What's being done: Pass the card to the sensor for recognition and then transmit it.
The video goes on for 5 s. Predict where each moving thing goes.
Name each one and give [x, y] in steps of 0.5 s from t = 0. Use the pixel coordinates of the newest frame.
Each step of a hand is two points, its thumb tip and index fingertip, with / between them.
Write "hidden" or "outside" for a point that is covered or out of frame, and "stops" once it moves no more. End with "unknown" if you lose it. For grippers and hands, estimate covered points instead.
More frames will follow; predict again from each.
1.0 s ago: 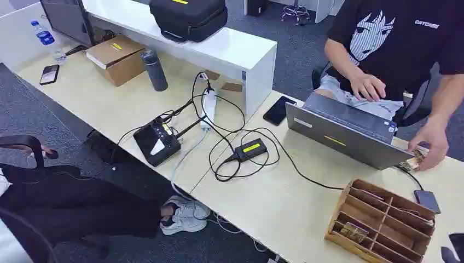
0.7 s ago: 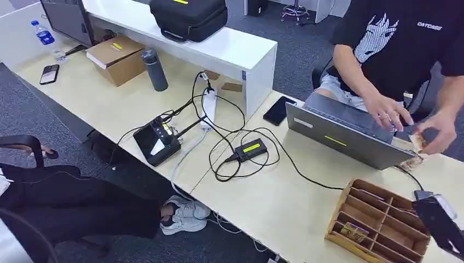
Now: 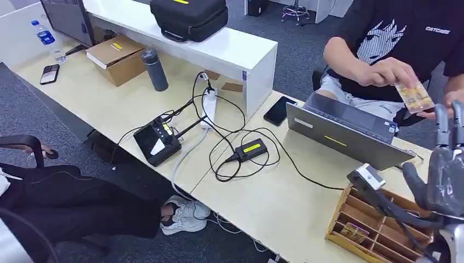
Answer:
yellow printed card: [414, 96] [410, 149] [397, 153] [414, 202] [437, 244] hidden hidden hidden hidden [458, 212] [438, 151]
five-fingered robot hand: [407, 166]/[440, 107] [405, 164]/[420, 120] [397, 153]/[411, 142] [416, 210]/[421, 198] [440, 248]/[442, 238] outside outside outside outside outside [428, 129]/[444, 113]
human hand on the left: [402, 84]/[416, 85] [402, 132]/[417, 142] [397, 125]/[409, 131] [352, 79]/[342, 83] [333, 61]/[314, 62] [338, 60]/[318, 61] [333, 70]/[315, 71] [326, 71]/[314, 76] [325, 70]/[313, 76] [332, 72]/[324, 77] [376, 79]/[387, 74]
human hand on the right: [420, 114]/[441, 121] [416, 120]/[423, 132] [410, 129]/[405, 137] [408, 100]/[415, 112] [412, 85]/[425, 100] [415, 78]/[430, 92] [412, 92]/[426, 105] [415, 97]/[419, 110] [414, 97]/[419, 111] [412, 97]/[417, 113] [411, 98]/[413, 112]

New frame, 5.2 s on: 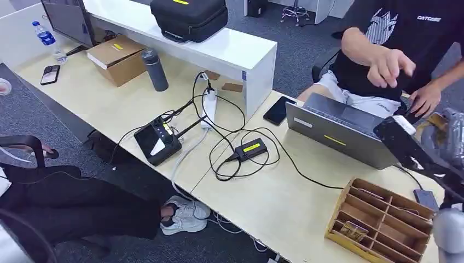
yellow printed card: [431, 126] hidden hidden hidden hidden hidden hidden hidden hidden [416, 149] [414, 138]
wooden compartment box: [381, 224] [381, 224] [381, 224] [381, 224] [380, 224] [378, 224] [370, 226] [363, 227] stops
five-fingered robot hand: [428, 129]/[444, 113] [412, 161]/[436, 131] [396, 193]/[427, 150] [398, 220]/[423, 172] [405, 234]/[421, 185] [401, 235]/[410, 200] [398, 223]/[402, 203] [405, 205]/[409, 185] [421, 178]/[426, 153] [417, 154]/[424, 123] [414, 149]/[413, 114]
human hand on the left: [394, 81]/[412, 73] [396, 102]/[411, 101] [398, 123]/[410, 128] [383, 110]/[374, 116] [366, 107]/[356, 117] [364, 106]/[354, 116] [364, 106]/[355, 116] [364, 103]/[355, 113] [363, 97]/[355, 106] [347, 84]/[338, 89] [331, 81]/[321, 87]
human hand on the right: [411, 98]/[412, 112] [414, 97]/[415, 111] [417, 96]/[418, 111] [416, 96]/[419, 110] [415, 97]/[417, 110] [414, 98]/[417, 110] [414, 98]/[417, 110] [414, 97]/[417, 110] [420, 94]/[419, 111] [420, 112]/[405, 123] [422, 127]/[416, 136]
far-left human hand: [6, 87]/[1, 93] outside outside outside [11, 191]/[5, 199] [18, 186]/[10, 196] outside outside outside [23, 90]/[19, 102] [17, 111]/[12, 124]

